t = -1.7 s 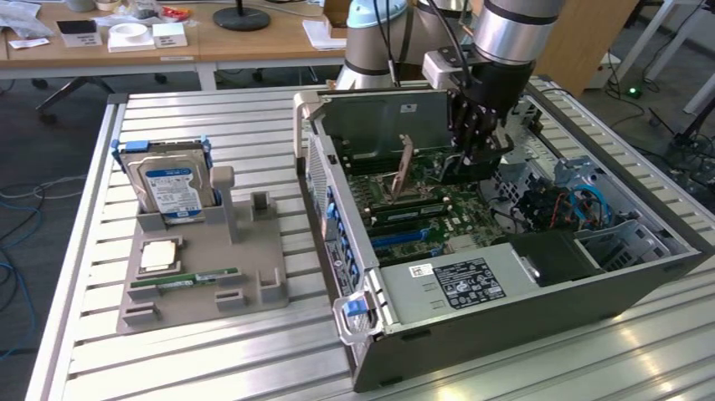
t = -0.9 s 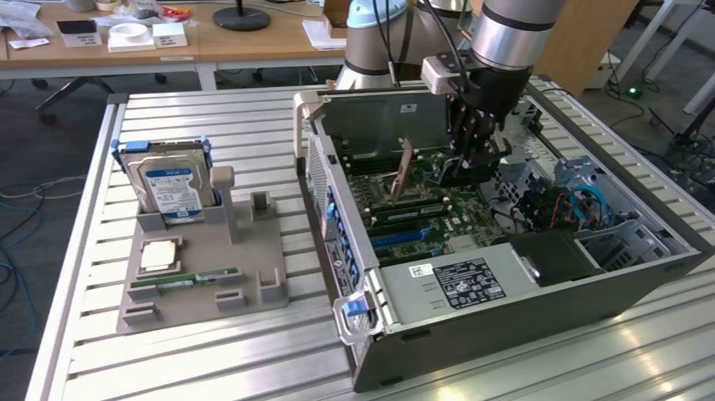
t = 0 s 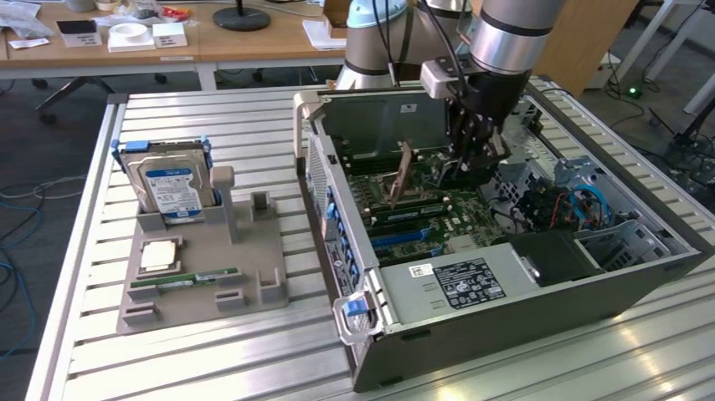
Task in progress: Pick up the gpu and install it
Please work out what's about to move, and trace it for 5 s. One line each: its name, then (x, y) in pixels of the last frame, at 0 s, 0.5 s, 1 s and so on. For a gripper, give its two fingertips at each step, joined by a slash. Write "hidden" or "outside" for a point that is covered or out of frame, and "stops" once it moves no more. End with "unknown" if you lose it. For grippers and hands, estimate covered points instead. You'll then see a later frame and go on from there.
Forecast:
graphics card with metal bracket: (445, 174) (443, 177) (442, 179) (442, 181) (441, 182) (441, 184) (441, 184) (440, 186) (442, 190) stops
black robot gripper: (464, 173)/(461, 167) (462, 175)/(460, 170) (461, 178)/(459, 172) (461, 179)/(458, 174) (460, 181)/(458, 175) (460, 183)/(458, 177) (460, 183)/(457, 178) (459, 185)/(457, 179) (462, 189)/(459, 183) stops

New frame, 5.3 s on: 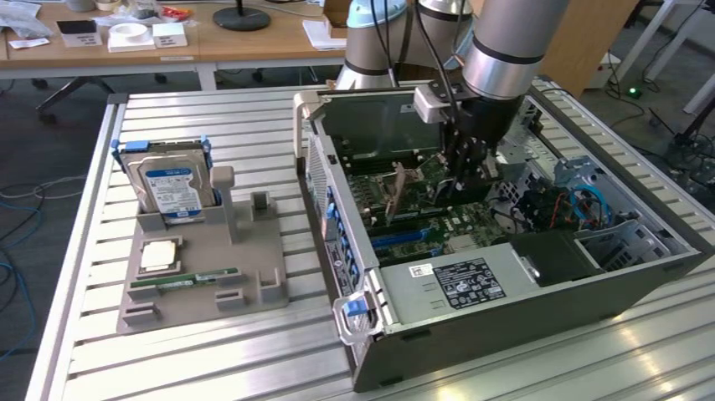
graphics card with metal bracket: (439, 193) (433, 194) (429, 195) (429, 195) (429, 195) (429, 196) (426, 196) (422, 196) stops
black robot gripper: (459, 190)/(457, 185) (452, 191)/(450, 186) (448, 192)/(446, 186) (448, 192)/(446, 186) (448, 192)/(446, 186) (448, 193)/(446, 187) (445, 193)/(443, 187) (441, 193)/(439, 187) (439, 194)/(436, 188) stops

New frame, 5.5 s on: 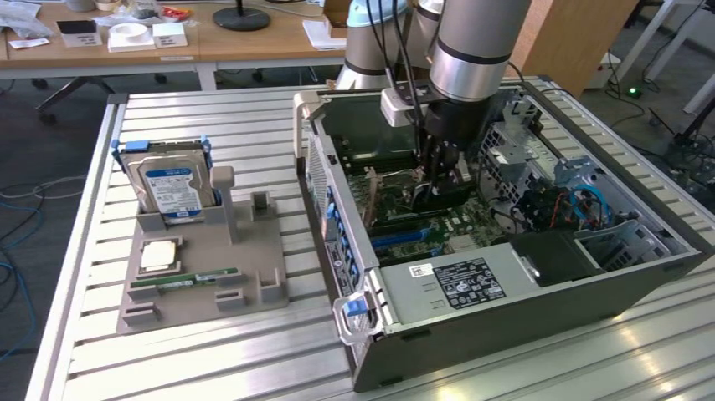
graphics card with metal bracket: (416, 198) (415, 199) (414, 200) (413, 202) (412, 203) (410, 206) (409, 209) (408, 211) stops
black robot gripper: (435, 195)/(432, 189) (433, 196)/(431, 190) (432, 197)/(430, 192) (431, 198)/(429, 193) (430, 201)/(427, 195) (428, 204)/(426, 198) (427, 207)/(425, 202) (426, 209)/(424, 203) (425, 211)/(423, 205) stops

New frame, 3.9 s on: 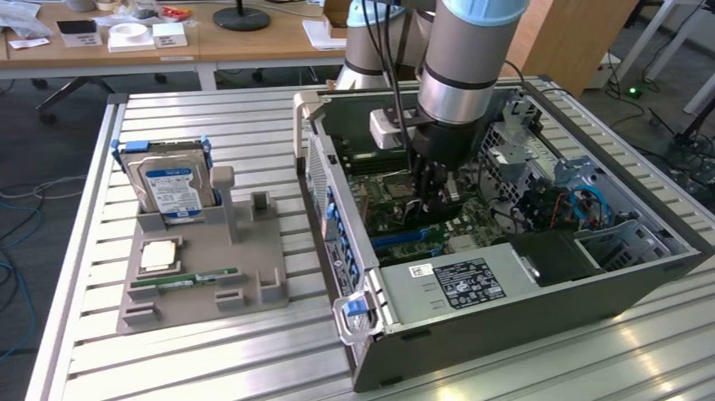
graphics card with metal bracket: (408, 213) (406, 214) (404, 214) (402, 215) (400, 216) (399, 217) stops
black robot gripper: (426, 211)/(423, 205) (424, 211)/(421, 206) (421, 212)/(419, 207) (419, 213)/(417, 207) (417, 214)/(415, 208) (416, 214)/(414, 209) (415, 215)/(413, 209) stops

